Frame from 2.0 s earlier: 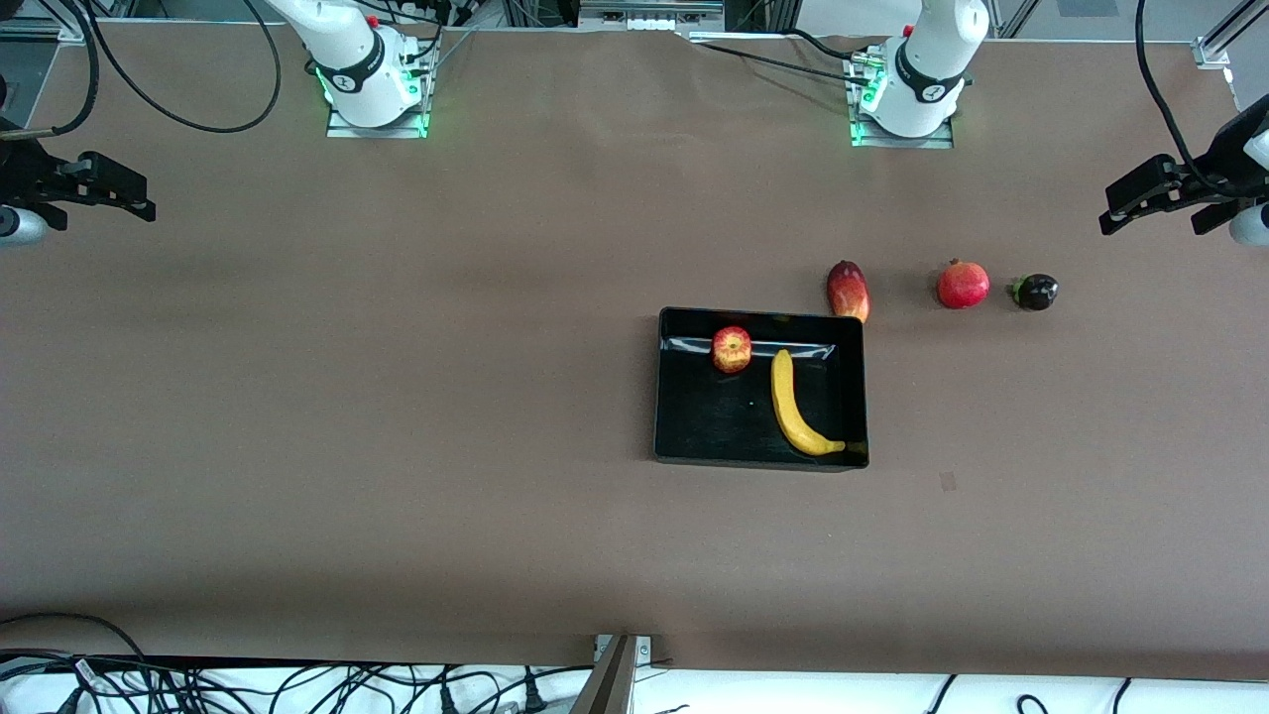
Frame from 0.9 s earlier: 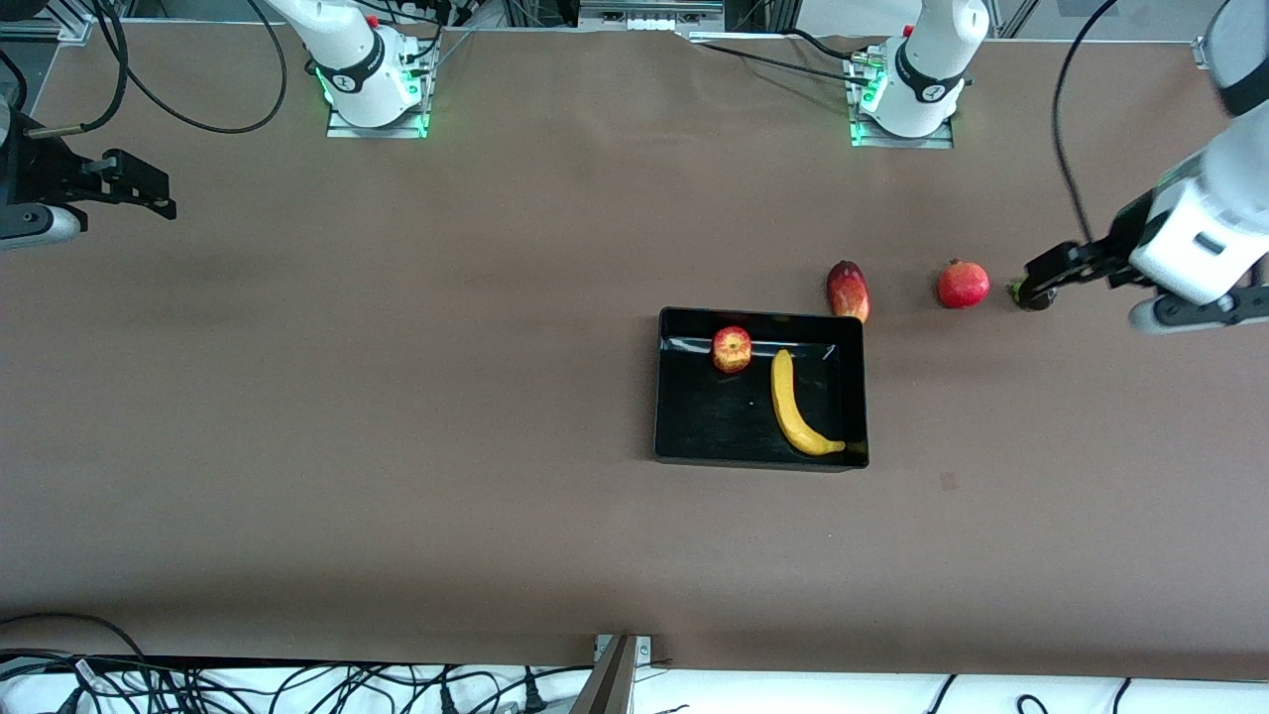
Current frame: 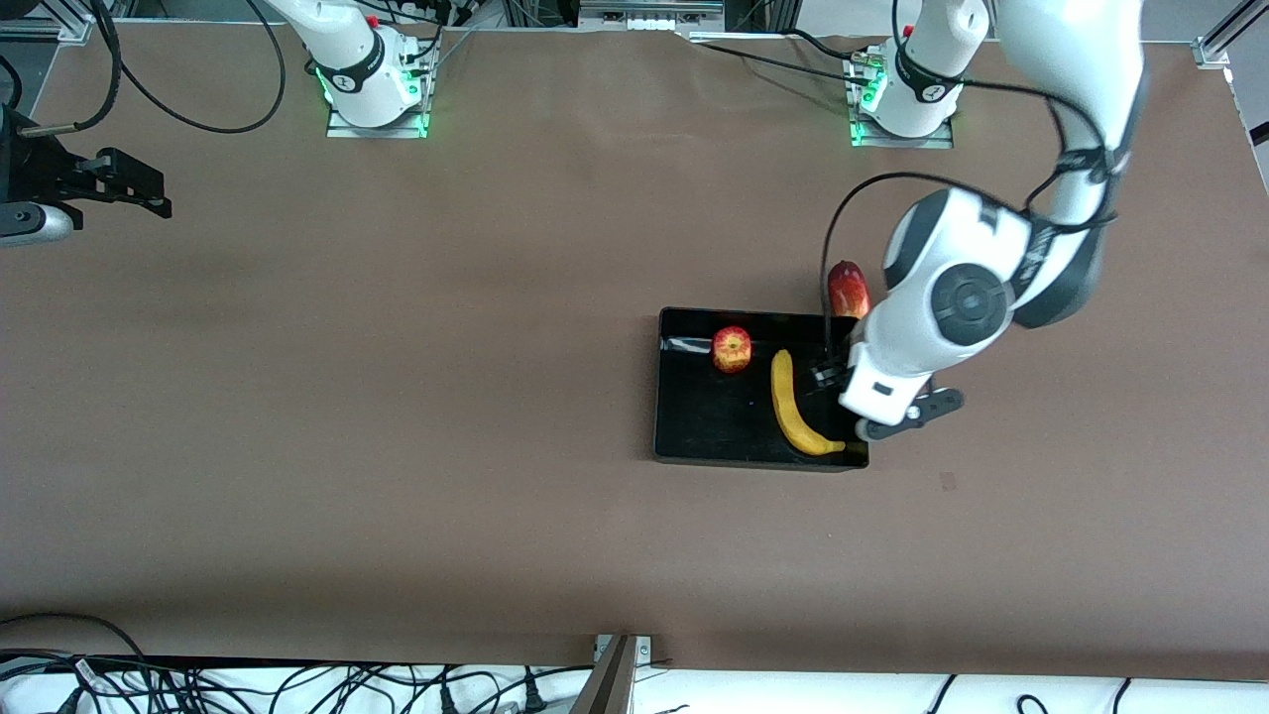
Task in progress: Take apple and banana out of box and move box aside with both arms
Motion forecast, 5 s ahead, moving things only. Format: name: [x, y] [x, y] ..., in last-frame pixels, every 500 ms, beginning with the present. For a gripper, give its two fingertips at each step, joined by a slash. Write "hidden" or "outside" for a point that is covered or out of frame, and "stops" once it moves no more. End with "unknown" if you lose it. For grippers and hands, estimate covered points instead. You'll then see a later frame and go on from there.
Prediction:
red-yellow apple: [732, 349] [732, 349] [732, 349] hidden hidden hidden hidden [892, 362] [956, 383] [952, 391] [952, 401]
robot's left gripper: [813, 383]/[868, 362] [732, 369]/[783, 354] [711, 361]/[761, 348] [702, 354]/[750, 342] [704, 355]/[740, 345] [705, 354]/[738, 345] [748, 345]/[787, 334] [876, 358]/[916, 352] [930, 383]/[968, 380] [929, 389]/[964, 387] [925, 401]/[960, 400]

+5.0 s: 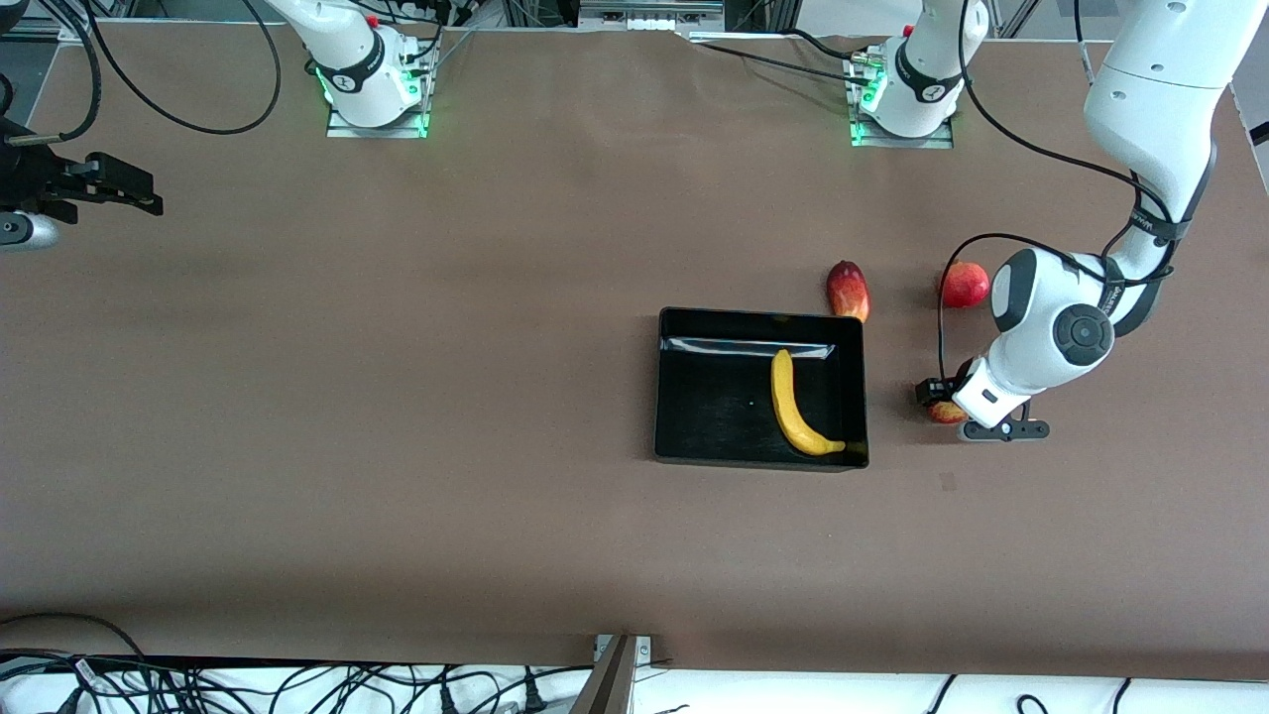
yellow banana: [799, 409] [799, 409] [799, 409] [799, 409] [799, 409] [799, 409] [801, 407] [800, 402] [808, 392] [836, 373] [960, 373]
robot's left gripper: [925, 401]/[960, 400] [926, 397]/[977, 396] [869, 379]/[925, 364] [795, 395]/[845, 377] [779, 404]/[826, 384] [768, 409]/[813, 387] [769, 410]/[811, 389] [780, 406]/[796, 398] [788, 411]/[804, 402] [815, 390]/[834, 381] [940, 381]/[961, 377]

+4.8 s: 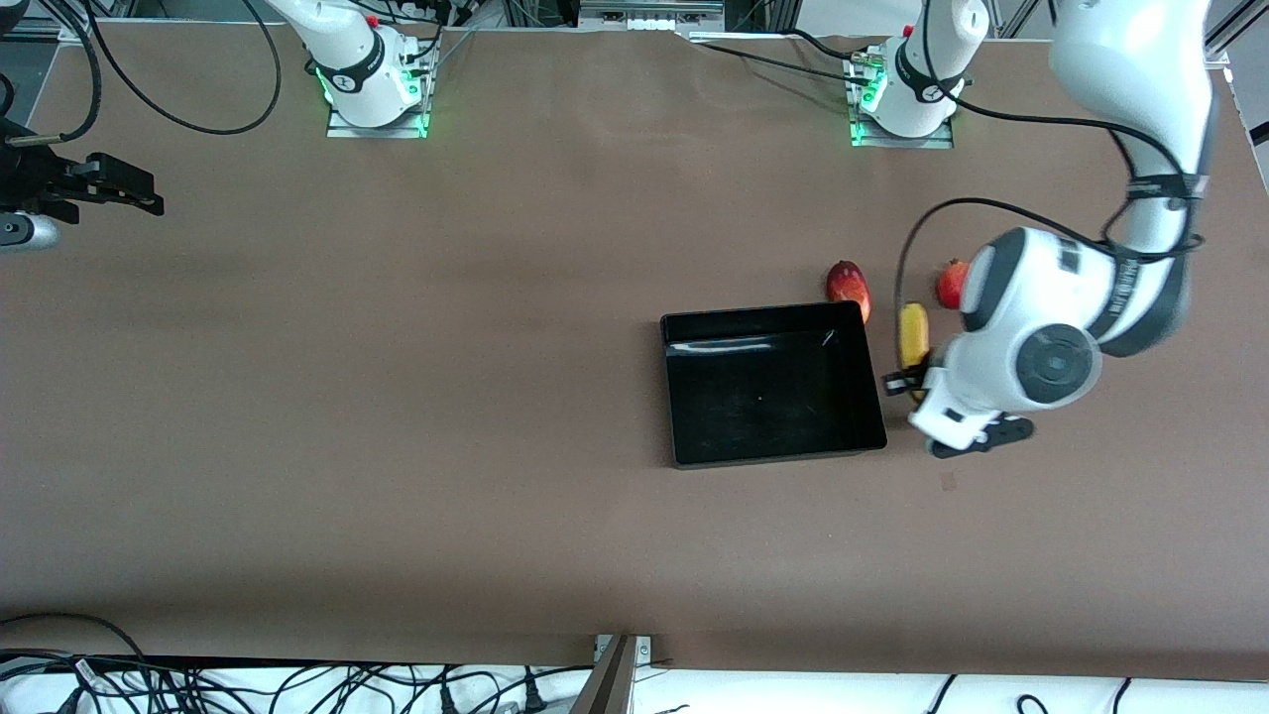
yellow banana: [924, 367] [1031, 387] [1031, 409] [1029, 420] stops
robot's left gripper: [898, 378]/[919, 373] [1010, 388]/[1031, 387] [1010, 414]/[1030, 414] [1002, 419]/[1021, 419] [1001, 416]/[1053, 415] [1015, 368]/[1081, 367] [1039, 310]/[1114, 307] [1084, 277]/[1167, 272] [1063, 273]/[1146, 272] stops
robot's right gripper: [79, 215]/[157, 207] [79, 215]/[157, 207] [79, 215]/[157, 207] [79, 215]/[157, 207] [79, 215]/[157, 207] [79, 215]/[157, 207] [80, 215]/[157, 207] [107, 224]/[182, 213] [267, 280]/[338, 270] [464, 345]/[525, 342] [618, 347]/[675, 336]

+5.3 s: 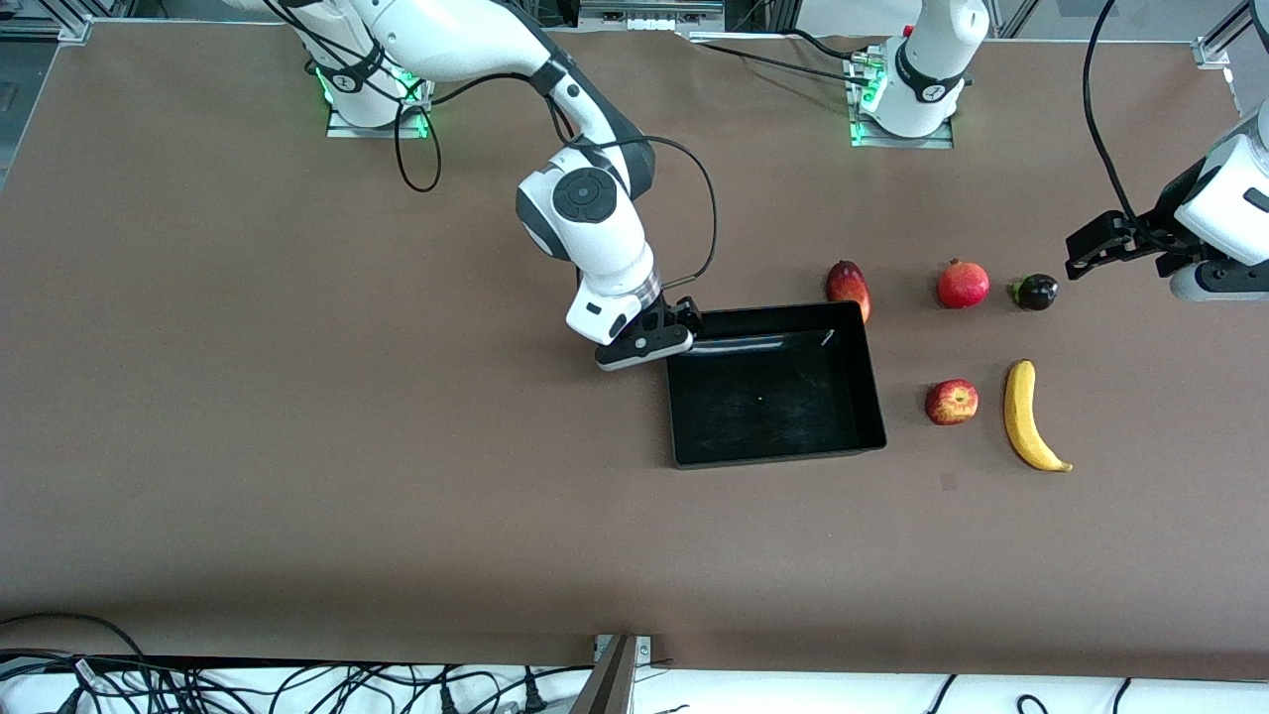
black plastic box: [771, 385] [773, 385] [762, 385] [668, 391] [526, 400] [394, 408] [385, 396] [375, 384] [367, 373] stops
robot's right gripper: [632, 362]/[687, 347] [659, 376]/[683, 368] [667, 376]/[670, 375] [573, 384]/[576, 383] [372, 386]/[375, 386] [283, 382]/[286, 381] [258, 350]/[261, 350] [263, 338]/[270, 338] [218, 319]/[265, 320] [93, 287]/[168, 285] [39, 246]/[115, 249]

